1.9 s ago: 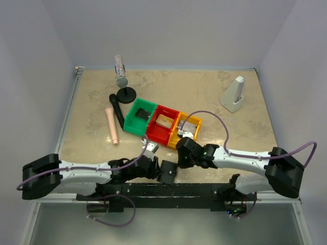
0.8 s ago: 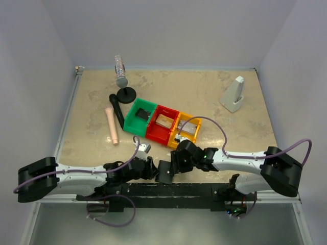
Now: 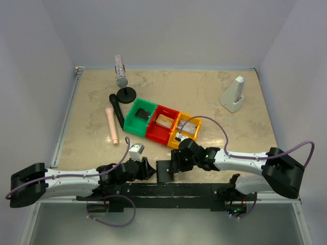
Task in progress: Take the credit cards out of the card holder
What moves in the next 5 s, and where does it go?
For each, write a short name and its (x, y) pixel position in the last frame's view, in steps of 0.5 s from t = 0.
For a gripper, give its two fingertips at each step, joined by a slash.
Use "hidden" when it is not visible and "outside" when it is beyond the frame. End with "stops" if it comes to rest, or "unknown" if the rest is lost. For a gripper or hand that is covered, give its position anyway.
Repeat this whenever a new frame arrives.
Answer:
black card holder: (165, 171) (163, 171) (162, 172) (162, 172) (162, 172) (165, 172) (171, 173) (171, 174) (171, 175) stops
robot's left gripper: (151, 170)/(156, 171) (153, 169)/(158, 170) (154, 169)/(159, 170) (154, 170)/(158, 170) (154, 170)/(158, 170) (148, 167)/(154, 168) (148, 161)/(155, 164) (160, 166)/(164, 175) (161, 166)/(164, 174) (165, 169)/(167, 176) (165, 168)/(165, 171)
robot's right gripper: (169, 170)/(176, 169) (166, 172)/(172, 172) (165, 176)/(170, 176) (164, 180)/(168, 180) (166, 180)/(167, 180) (169, 181)/(169, 181) (177, 181)/(177, 181) (178, 184)/(178, 184) stops

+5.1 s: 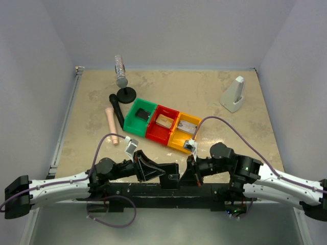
black card holder: (169, 176) (169, 170) (164, 158) (159, 154) stops
robot's left gripper: (165, 169)/(165, 171) (164, 170)/(164, 171) (160, 152)/(162, 152) (152, 148)/(154, 147) (154, 149)/(156, 149) (155, 150)/(157, 150) (154, 152)/(156, 151) (154, 152)/(156, 152) (154, 153)/(156, 152) (152, 152)/(154, 151) (151, 151)/(152, 150)
robot's right gripper: (177, 185)/(177, 185) (182, 182)/(185, 175) (174, 161)/(185, 154) (165, 153)/(177, 147) (158, 156)/(169, 150) (160, 154)/(168, 150) (161, 154)/(166, 150) (161, 153)/(164, 152) (162, 153)/(162, 153) (163, 152)/(163, 152) (172, 151)/(174, 150)

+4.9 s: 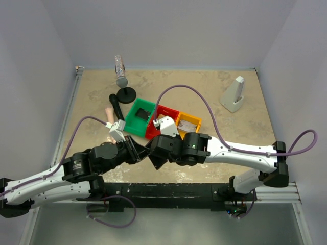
black card holder: (157, 154) (159, 155) (159, 156) (159, 156) (159, 156) (159, 156) (159, 156) (157, 156) (161, 162) (168, 172) (170, 179)
robot's left gripper: (151, 151)/(152, 150) (153, 152)/(155, 152) (154, 152)/(156, 152) (154, 152)/(156, 152) (154, 152)/(156, 152) (153, 153)/(155, 152) (153, 153)/(154, 153) (152, 153)/(154, 152) (153, 158)/(155, 159) (162, 168)/(162, 170) (163, 174)/(162, 176)
robot's right gripper: (173, 150)/(173, 150) (161, 154)/(171, 146) (159, 154)/(168, 147) (162, 152)/(168, 148) (162, 152)/(167, 149) (162, 152)/(163, 152) (164, 152)/(164, 152) (173, 150)/(173, 150) (179, 157)/(187, 151) (172, 173)/(175, 165) (180, 173)/(183, 164)

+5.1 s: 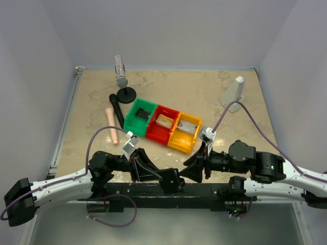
black card holder: (171, 181) (170, 182) (170, 182) (172, 177) (175, 171) (171, 166) (170, 165) (170, 166) stops
robot's left gripper: (163, 175)/(162, 177) (163, 176)/(162, 178) (163, 176)/(162, 178) (163, 163)/(160, 171) (168, 160)/(168, 168) (167, 161)/(168, 170) (165, 163)/(166, 170) (161, 164)/(161, 168) (160, 165)/(160, 168) stops
robot's right gripper: (179, 173)/(183, 164) (176, 175)/(179, 166) (170, 182)/(172, 176) (174, 178)/(174, 178) (178, 168)/(178, 168) (182, 166)/(182, 166) (180, 165)/(180, 165) (179, 166)/(179, 166) stops

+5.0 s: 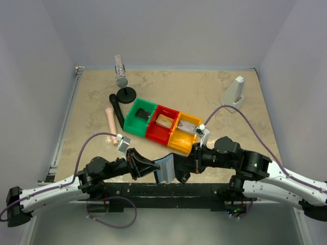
robot's left gripper: (160, 166)/(160, 166) (162, 165)/(162, 165) (161, 162)/(161, 162) (161, 163)/(161, 163) (160, 164)/(160, 164) (152, 162)/(159, 166) (157, 164)/(159, 165) (160, 166)/(160, 166) (158, 167)/(158, 167) stops
robot's right gripper: (178, 167)/(178, 167) (175, 169)/(184, 163) (177, 162)/(189, 154) (173, 163)/(188, 155) (176, 168)/(178, 166) (176, 169)/(176, 169) (170, 166)/(170, 166) (169, 168)/(175, 167) (174, 165)/(183, 162) (160, 166)/(162, 165) (169, 177)/(170, 177)

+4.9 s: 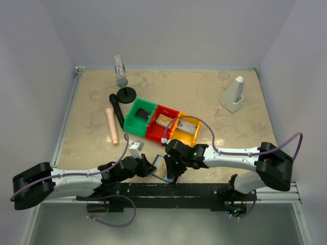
robot's right gripper: (167, 177)/(168, 176) (172, 175)/(172, 175) (175, 170)/(177, 170) (171, 173)/(179, 168) (173, 182)/(173, 182) (175, 184)/(175, 184) (179, 180)/(179, 180) (165, 176)/(175, 170) (163, 171)/(170, 169) (163, 168)/(167, 167) (166, 169)/(171, 169)

